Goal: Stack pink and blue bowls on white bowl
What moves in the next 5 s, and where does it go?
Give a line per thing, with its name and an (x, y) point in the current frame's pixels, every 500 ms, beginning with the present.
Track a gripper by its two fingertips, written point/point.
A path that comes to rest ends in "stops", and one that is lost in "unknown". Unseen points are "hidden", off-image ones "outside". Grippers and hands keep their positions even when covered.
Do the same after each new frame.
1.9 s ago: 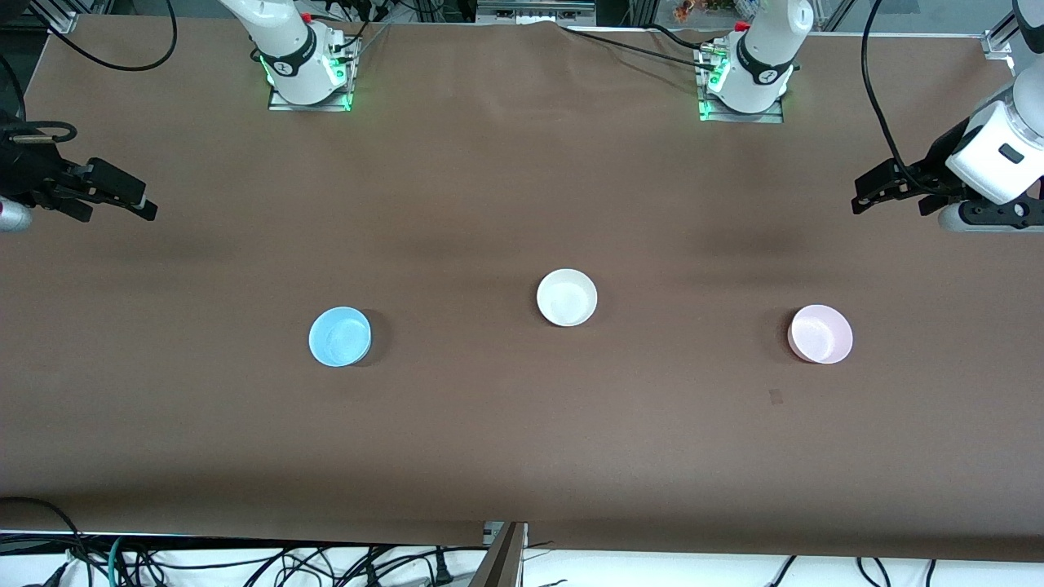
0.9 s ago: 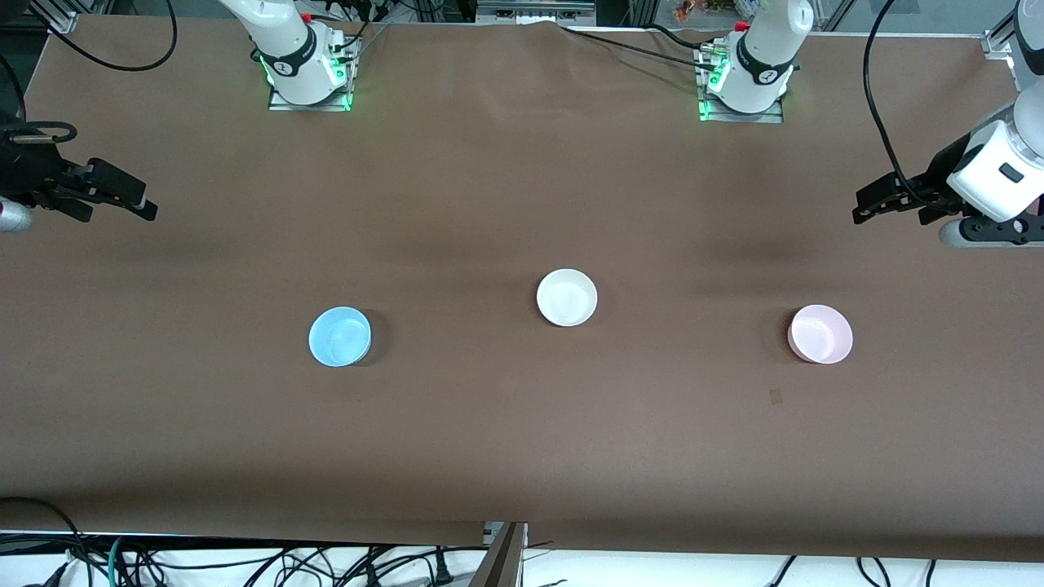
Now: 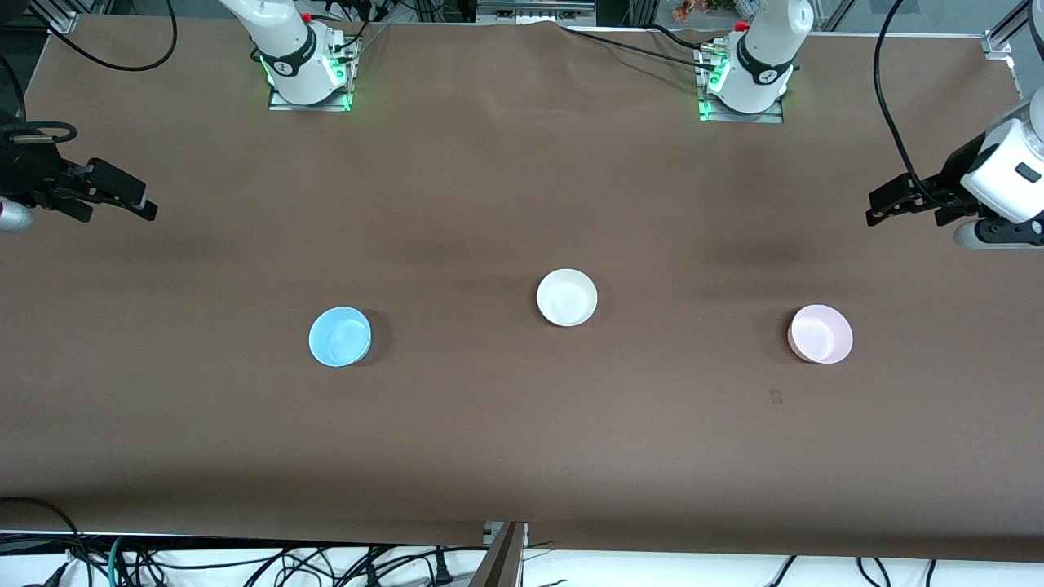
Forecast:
pink bowl: (820, 334) (820, 334) (820, 334) (820, 334) (820, 334) (817, 331) (815, 331) (794, 329) (728, 319) (630, 304) (580, 296)
robot's left gripper: (870, 219)/(934, 218) (895, 247)/(962, 243) (887, 314)/(939, 326) (866, 335)/(905, 366) (838, 338)/(870, 371) (832, 348)/(844, 361) (834, 352)/(835, 352) (815, 352)/(816, 353) (757, 335)/(758, 335) (651, 306)/(652, 307) (598, 299)/(599, 299)
robot's right gripper: (92, 216)/(151, 215) (92, 216)/(152, 215) (93, 216)/(152, 215) (93, 216)/(152, 215) (94, 216)/(154, 215) (95, 216)/(155, 215) (95, 216)/(155, 215) (95, 216)/(155, 215) (89, 215)/(149, 214) (69, 210)/(135, 211) (66, 210)/(133, 211)

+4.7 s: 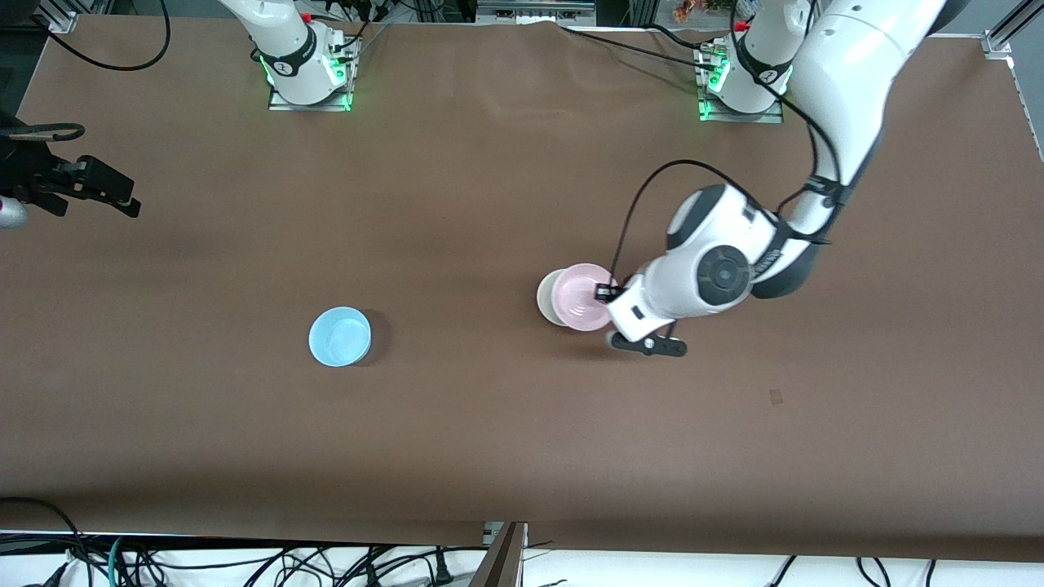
pink bowl: (586, 297) (576, 295) (566, 294) stops
robot's left gripper: (612, 300)/(613, 300) (595, 297)/(596, 297) (591, 295)/(592, 295) (591, 295)/(592, 295) (589, 295)/(594, 296) (584, 294)/(620, 298) (682, 277)/(736, 274) (792, 259)/(852, 259) (840, 207)/(908, 210) (868, 231)/(932, 233) (859, 220)/(925, 221)
robot's right gripper: (67, 210)/(134, 211) (66, 210)/(133, 211) (66, 210)/(133, 211) (63, 210)/(131, 211) (63, 209)/(131, 211) (64, 209)/(132, 211) (75, 222)/(140, 224) (151, 271)/(204, 271) (202, 301)/(253, 301) (270, 316)/(313, 314) (279, 334)/(322, 332)

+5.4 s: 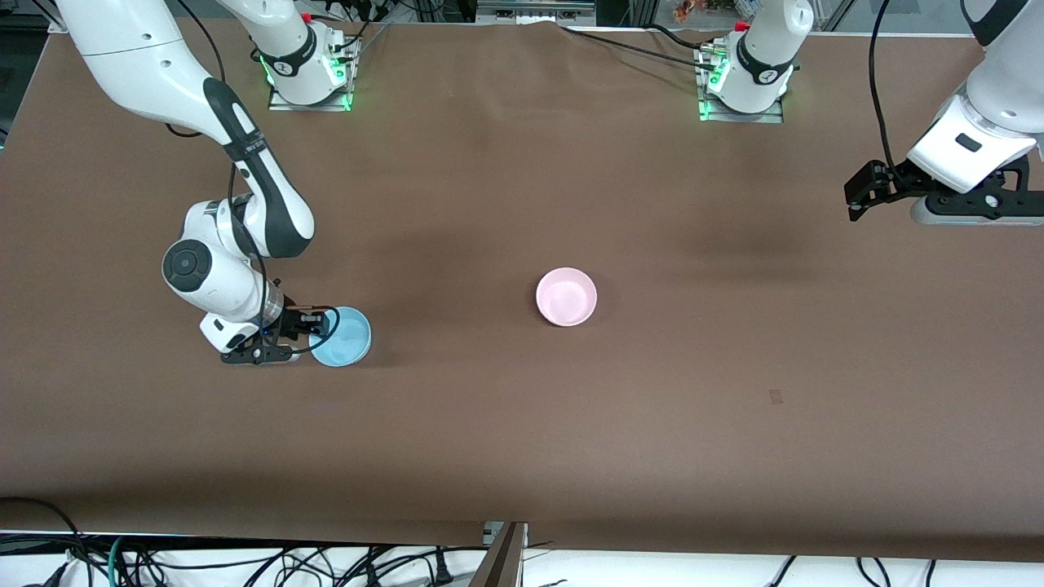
blue bowl: (339, 336) (336, 339) (365, 334) (448, 305) (550, 273) (566, 281) (564, 292) stops
robot's right gripper: (294, 336)/(321, 335) (309, 340)/(311, 340) (330, 334)/(331, 334) (413, 299)/(414, 300) (532, 259)/(532, 259) (537, 277)/(538, 277) (536, 284)/(537, 285) (538, 285)/(539, 285) (538, 287)/(539, 287) (532, 286)/(547, 290) (517, 287)/(558, 298)

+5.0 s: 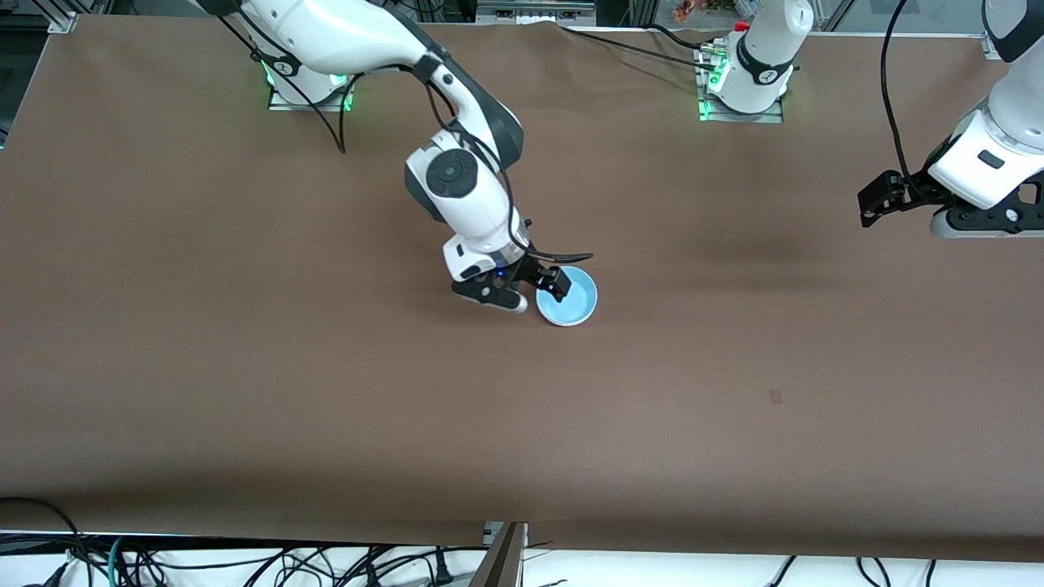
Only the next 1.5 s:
robot's right gripper: (517, 287)/(558, 298) (420, 268)/(469, 283) (279, 207)/(336, 217) (230, 206)/(286, 213)

